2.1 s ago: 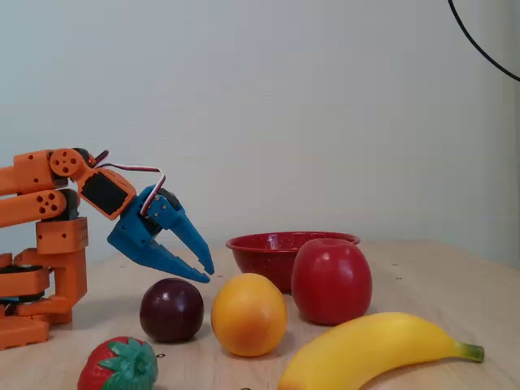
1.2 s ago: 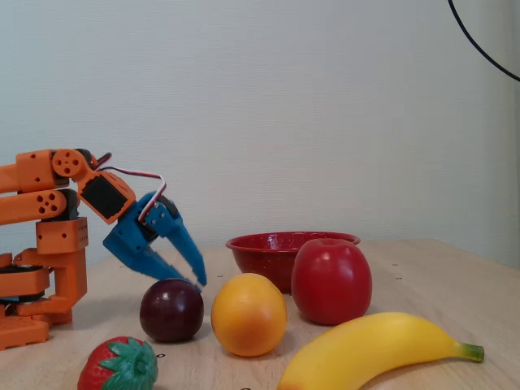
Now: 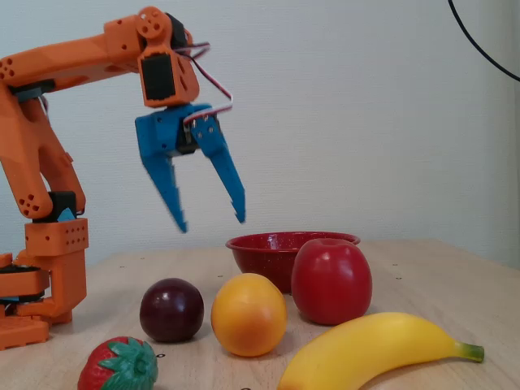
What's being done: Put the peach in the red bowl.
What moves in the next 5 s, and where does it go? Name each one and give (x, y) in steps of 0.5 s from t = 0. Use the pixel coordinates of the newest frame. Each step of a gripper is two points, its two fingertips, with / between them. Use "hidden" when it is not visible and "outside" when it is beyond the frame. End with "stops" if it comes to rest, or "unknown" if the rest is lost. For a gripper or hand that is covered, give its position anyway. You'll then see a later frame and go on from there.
blue robot gripper: (184, 232)/(242, 222) (189, 267)/(305, 201) (187, 303)/(323, 215) (185, 325)/(327, 234) (192, 338)/(333, 243) (201, 349)/(339, 251) (207, 353)/(343, 259) (210, 353)/(337, 279) (214, 353)/(328, 305) (216, 353)/(321, 318) (218, 351)/(314, 323)

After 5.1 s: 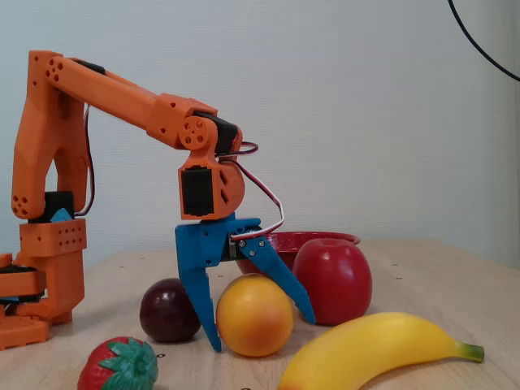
yellow-orange peach: (255, 315) (259, 315) (263, 315) (258, 312) (244, 305) (244, 250) (254, 163) (258, 199) (292, 247) (289, 253) (289, 254)
blue robot gripper: (219, 351)/(313, 323) (223, 349)/(315, 322) (227, 347)/(316, 321) (221, 342)/(311, 320) (205, 331)/(295, 317) (209, 276)/(292, 260) (227, 193)/(297, 167) (234, 219)/(291, 202) (272, 258)/(320, 245) (271, 261)/(331, 242) (270, 200)/(322, 149)

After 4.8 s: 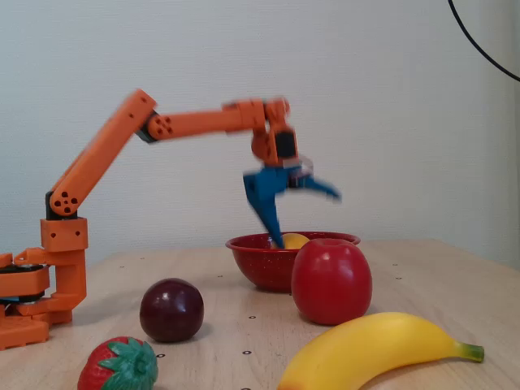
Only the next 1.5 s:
blue robot gripper: (283, 248)/(340, 197) (251, 128)/(297, 76) (214, 160)/(219, 153) (225, 242)/(227, 233)

